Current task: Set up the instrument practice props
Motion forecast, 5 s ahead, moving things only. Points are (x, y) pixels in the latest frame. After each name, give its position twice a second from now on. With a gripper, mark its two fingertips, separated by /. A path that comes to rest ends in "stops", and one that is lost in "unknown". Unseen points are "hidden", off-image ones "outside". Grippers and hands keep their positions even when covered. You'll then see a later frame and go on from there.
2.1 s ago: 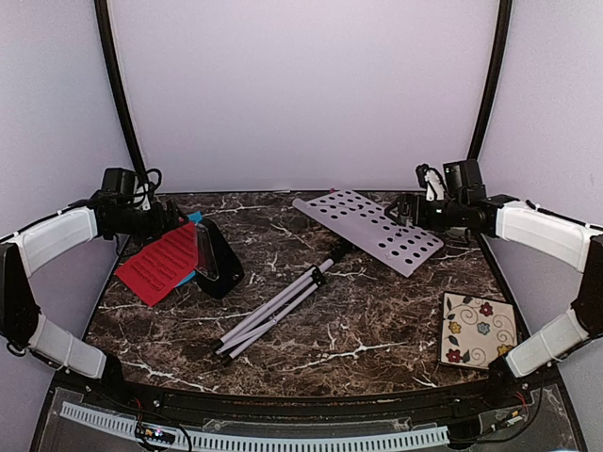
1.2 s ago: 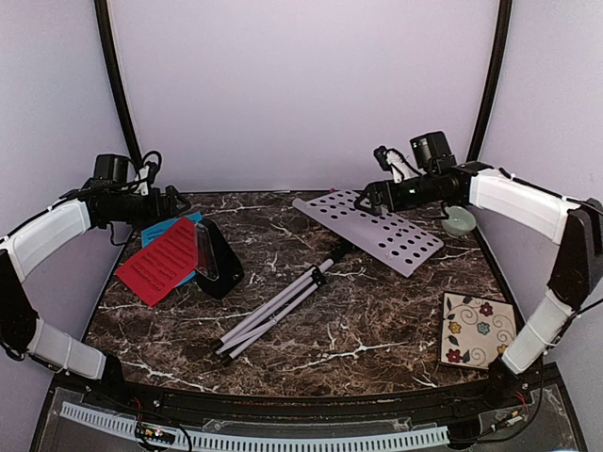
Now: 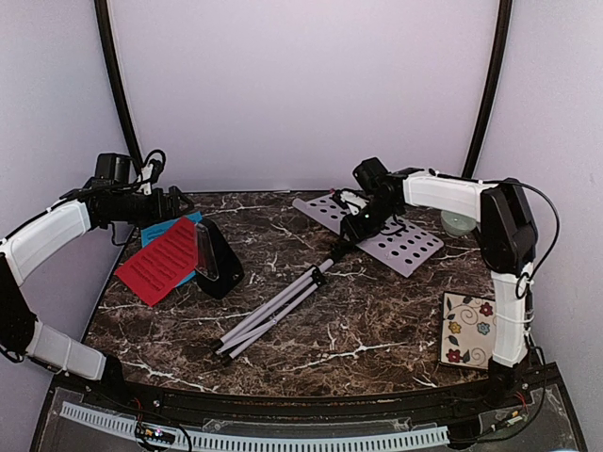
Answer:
white perforated music stand: (341, 254) (346, 250) (351, 229) (344, 169) (333, 122) (318, 107) (315, 105) (324, 108) (327, 113) (321, 119) (318, 124)
robot's left gripper: (168, 215)/(193, 206) (166, 209)/(192, 201) (162, 170)/(188, 167) (229, 167)/(253, 177) (261, 211)/(273, 222) (266, 201)/(279, 212) (276, 201)/(290, 213) (291, 201)/(296, 207) (293, 206)/(297, 211) stops
robot's right gripper: (341, 244)/(350, 240) (349, 241)/(349, 241) (356, 213)/(356, 212) (352, 150)/(352, 150) (340, 126)/(340, 126) (323, 114)/(323, 114) (320, 117)/(320, 117) (327, 114)/(327, 114) (327, 116)/(328, 116) (310, 127)/(313, 116) (279, 126)/(312, 61)

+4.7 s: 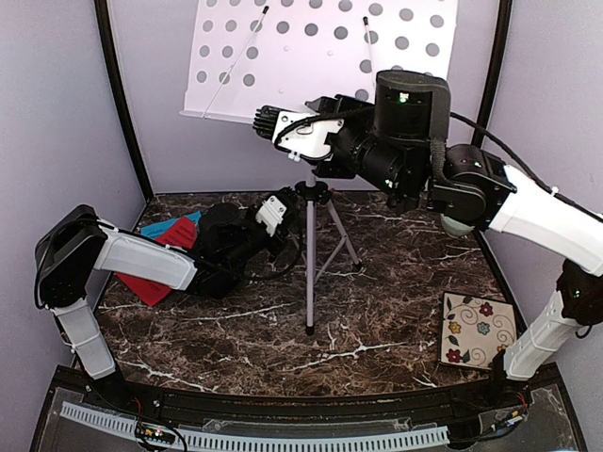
robot's left gripper: (293, 209)/(298, 213) (293, 208)/(297, 213) (291, 213)/(298, 222) (287, 221)/(299, 238) (287, 222)/(300, 239) (287, 221)/(297, 234) (289, 219)/(295, 227) (289, 219)/(293, 224) (288, 216)/(291, 221) (289, 207)/(292, 212) (287, 204)/(290, 209)
robot's right gripper: (300, 128)/(308, 103) (288, 112)/(335, 44) (295, 216)/(334, 150) (335, 272)/(370, 231) (377, 227)/(414, 208) (334, 239)/(357, 212) (330, 227)/(346, 208) (330, 219)/(336, 211) (339, 217)/(341, 213) (346, 207)/(348, 203) (343, 202)/(345, 198)

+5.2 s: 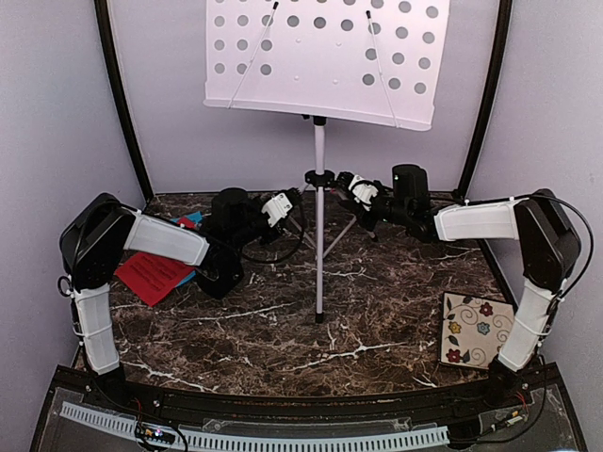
robot's left gripper: (286, 204)/(289, 208) (276, 192)/(291, 215) (249, 180)/(270, 197) (171, 184)/(194, 182) (147, 248)/(171, 248) (167, 258)/(187, 257) (179, 266)/(197, 264) (183, 253)/(201, 254) (162, 263)/(179, 271) (158, 273)/(174, 287) (153, 279)/(169, 299)
robot's right gripper: (342, 202)/(345, 197) (345, 200)/(366, 171) (350, 203)/(377, 180) (358, 209)/(385, 195) (358, 220)/(383, 206) (363, 219)/(387, 204) (364, 221)/(388, 206) (364, 223)/(386, 207) (363, 223)/(385, 207) (360, 224)/(382, 209) (357, 227)/(377, 213)

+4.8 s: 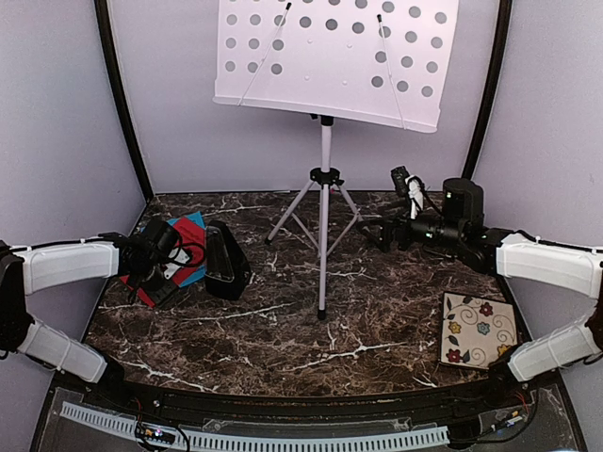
black metronome: (226, 263) (226, 263) (227, 261) (227, 261) (227, 261) (227, 261) (227, 261) (227, 261) (229, 262) (237, 263) (242, 264)
robot's left gripper: (152, 277)/(168, 296) (153, 280)/(170, 303) (155, 282)/(168, 304) (158, 286)/(165, 297) (166, 295)/(167, 296) (173, 291)/(173, 292) (174, 281)/(174, 281) (172, 248)/(184, 254) (196, 256)/(210, 261) (221, 248)/(235, 252) (194, 231)/(213, 236)

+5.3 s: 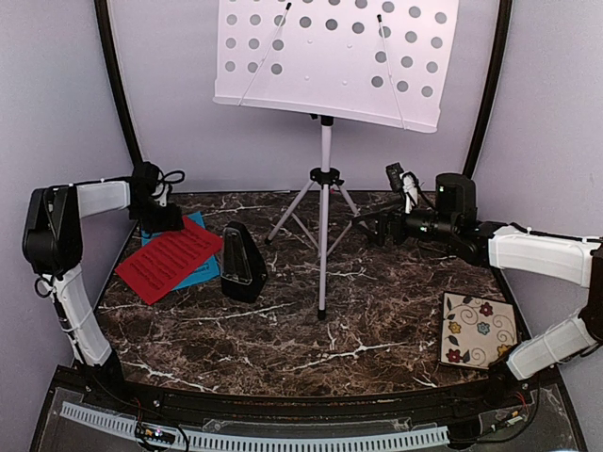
red music sheet: (168, 259) (169, 259) (170, 259) (170, 259) (172, 257) (175, 252) (176, 251) (176, 251) (180, 252) (187, 254) (189, 255)
robot's left gripper: (165, 230)/(183, 228) (124, 269)/(141, 256) (122, 291)/(137, 274) (125, 295)/(134, 275) (132, 285)/(136, 269) (139, 279)/(140, 276) (136, 258)/(144, 247) (131, 244)/(146, 233) (136, 253)/(150, 244) (154, 277)/(166, 267) (142, 256)/(154, 245)

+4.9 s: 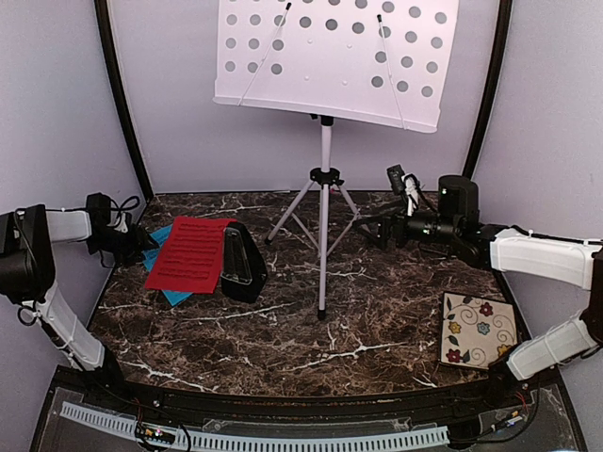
red music sheet: (189, 255) (189, 255) (197, 253) (199, 253) (201, 253) (203, 252) (203, 252) (203, 252) (199, 254) (192, 258) (191, 241)
robot's left gripper: (145, 257)/(157, 246) (151, 260)/(161, 250) (165, 258)/(172, 248) (178, 256)/(184, 246) (162, 226)/(176, 229) (171, 255)/(191, 279) (197, 278)/(209, 305) (206, 283)/(214, 303) (215, 281)/(219, 291) (204, 257)/(204, 257) (179, 211)/(179, 211)

